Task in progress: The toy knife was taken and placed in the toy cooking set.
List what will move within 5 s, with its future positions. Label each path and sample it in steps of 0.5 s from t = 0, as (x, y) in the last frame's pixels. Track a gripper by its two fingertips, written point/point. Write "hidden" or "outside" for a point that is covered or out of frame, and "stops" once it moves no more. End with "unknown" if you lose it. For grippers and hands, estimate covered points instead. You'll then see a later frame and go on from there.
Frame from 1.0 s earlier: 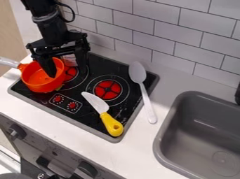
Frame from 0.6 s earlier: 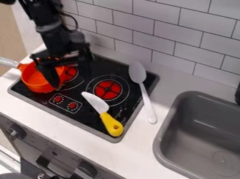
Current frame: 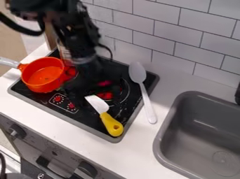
toy knife with yellow handle: (104, 113) (104, 113) (104, 113) (100, 116) (96, 114) (66, 81) (25, 52) (27, 45) (35, 50) (36, 57) (36, 64)
black robot gripper: (82, 111)/(117, 104) (92, 124)/(124, 116) (94, 128)/(124, 120) (93, 128)/(113, 122) (91, 126)/(106, 122) (62, 90)/(77, 85) (23, 62)/(37, 57) (24, 57)/(37, 51) (31, 60)/(46, 53) (29, 65)/(51, 55) (28, 70)/(56, 57)

